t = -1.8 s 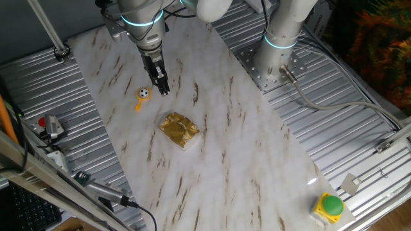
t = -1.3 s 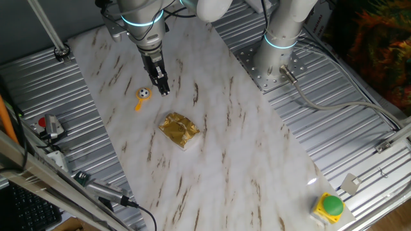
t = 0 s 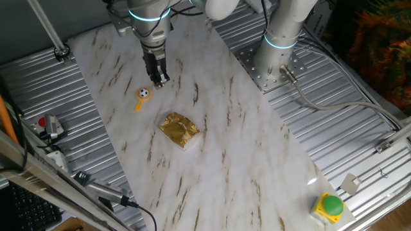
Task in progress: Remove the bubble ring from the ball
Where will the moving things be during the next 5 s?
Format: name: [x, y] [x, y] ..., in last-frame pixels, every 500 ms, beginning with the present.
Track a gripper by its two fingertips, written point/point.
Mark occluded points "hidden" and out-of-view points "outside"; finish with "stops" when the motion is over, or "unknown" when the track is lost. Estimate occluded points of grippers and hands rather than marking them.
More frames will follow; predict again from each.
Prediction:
gripper: [159, 89]/[157, 84] [158, 87]/[158, 87] [158, 86]/[158, 86] [158, 86]/[158, 86] [133, 91]/[133, 91] [121, 102]/[121, 102] [126, 110]/[126, 110] [135, 106]/[135, 106] [139, 104]/[139, 104] stops

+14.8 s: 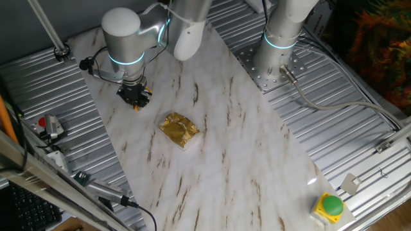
orange bubble ring: [143, 99] [142, 99] [142, 98] [142, 98] [142, 98] [142, 97] [141, 96] [141, 94] [145, 96] [149, 101] [151, 104]

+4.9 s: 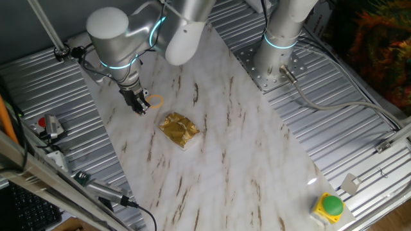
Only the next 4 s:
orange bubble ring: [151, 104] [152, 107] [153, 107] [154, 112] stops
gripper: [141, 115]/[139, 113] [141, 117]/[139, 114] [142, 117]/[140, 115] [142, 117]/[139, 114] [145, 120]/[136, 111] [145, 120]/[136, 110] [145, 117]/[136, 106] stops

